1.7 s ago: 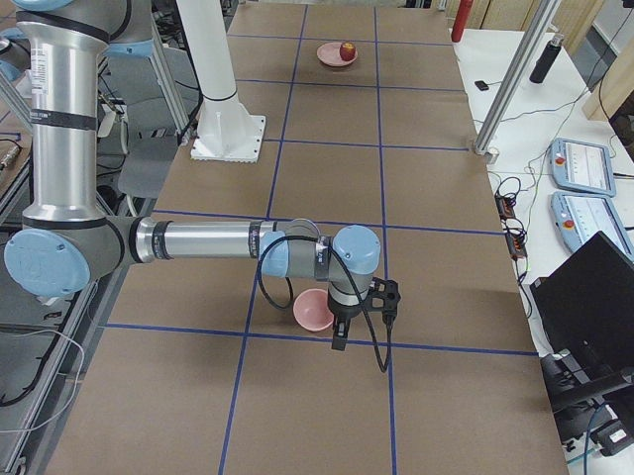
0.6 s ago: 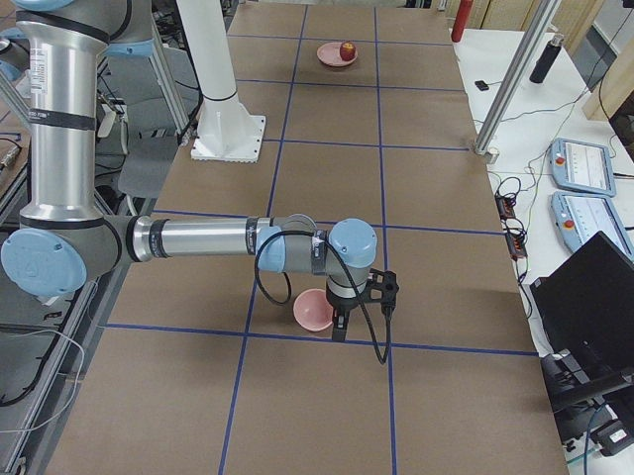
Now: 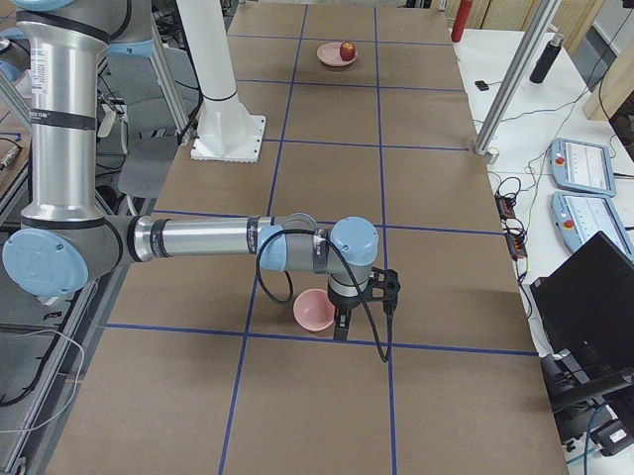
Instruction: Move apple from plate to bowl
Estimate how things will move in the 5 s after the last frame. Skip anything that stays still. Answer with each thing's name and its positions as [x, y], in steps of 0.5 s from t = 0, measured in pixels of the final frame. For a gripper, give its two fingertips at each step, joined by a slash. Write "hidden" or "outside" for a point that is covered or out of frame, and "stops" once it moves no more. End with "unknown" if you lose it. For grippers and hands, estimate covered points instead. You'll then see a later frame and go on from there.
robot's left gripper: outside outside outside outside outside [358, 8]/[358, 17] [352, 20]/[353, 29] [352, 29]/[352, 39] [351, 35]/[352, 44] [349, 40]/[348, 49] [347, 42]/[347, 52]
robot's right gripper: [343, 299]/[340, 334] [343, 299]/[339, 333] [345, 298]/[341, 332] [355, 285]/[354, 319] [354, 282]/[353, 316] stops

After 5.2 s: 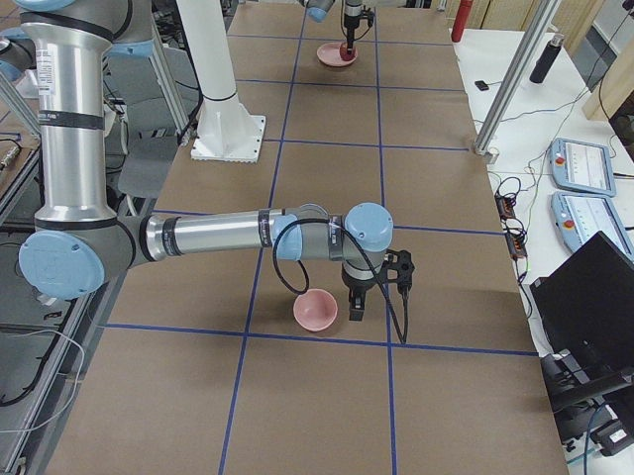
red apple: [348, 51] [348, 51] [348, 51] [351, 47] [358, 38] stops
pink bowl: [315, 310] [315, 310] [315, 310] [315, 310] [315, 310] hidden hidden hidden hidden [343, 260] [353, 225]
robot's left gripper: [347, 43]/[347, 53] [347, 44]/[346, 54] [347, 47]/[346, 56] [349, 40]/[349, 47] [358, 32]/[359, 41] [360, 31]/[361, 39] stops
robot's right gripper: [356, 279]/[355, 313] [356, 279]/[355, 313] [357, 278]/[355, 312] [356, 276]/[355, 310] [328, 294]/[331, 329] [319, 310]/[325, 344] [322, 320]/[328, 353] [316, 312]/[323, 344] [316, 317]/[319, 328] [337, 292]/[337, 293] [384, 233]/[384, 234]

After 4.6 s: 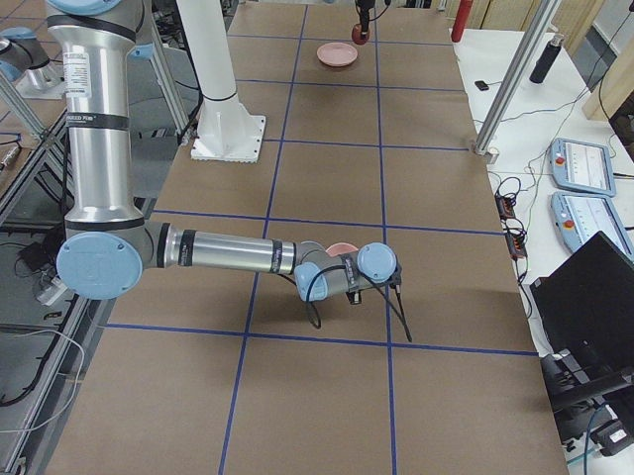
red apple: [360, 35] [362, 41] [365, 47] [366, 53] [363, 60] [359, 66] [357, 75] [360, 95] [363, 115] hidden hidden
pink bowl: [343, 260] [356, 215] [370, 170] [379, 134] [373, 134] [368, 135] [363, 136] hidden hidden hidden hidden
robot's left gripper: [360, 30]/[361, 38] [364, 32]/[367, 40] [367, 40]/[372, 47] [365, 48]/[370, 55] [364, 50]/[369, 57] [363, 52]/[368, 59] [355, 71]/[361, 78] [365, 101]/[372, 108] [365, 114]/[371, 122] [364, 122]/[370, 131] [363, 123]/[369, 131]
robot's right gripper: [347, 281]/[347, 282] [391, 217]/[391, 218] [390, 166]/[390, 167] [375, 145]/[375, 145] [363, 142]/[362, 142] [363, 137]/[361, 146] [374, 129]/[372, 149] [379, 152]/[381, 175] stops

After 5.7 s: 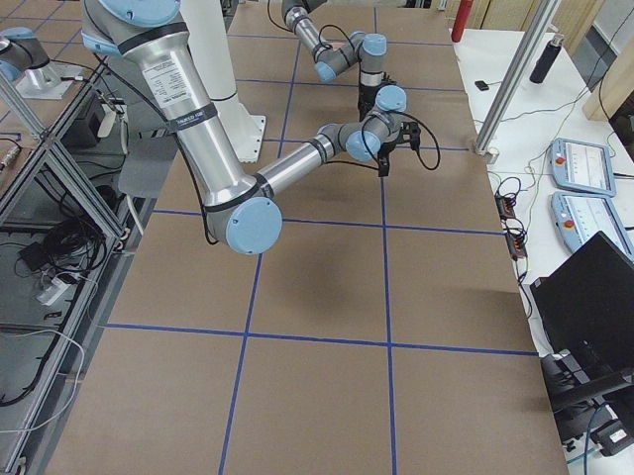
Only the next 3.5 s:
robot's left gripper: [361, 121]/[368, 132] [368, 109]/[374, 118] [376, 72]/[379, 81] [377, 32]/[377, 41] [373, 1]/[371, 11] outside/[365, 5] outside outside
robot's right gripper: [379, 153]/[381, 175] [385, 155]/[388, 178] [401, 178]/[405, 204] [402, 222]/[408, 249] [402, 279]/[408, 310] [396, 284]/[395, 317] [389, 284]/[386, 317] [379, 293]/[377, 326]

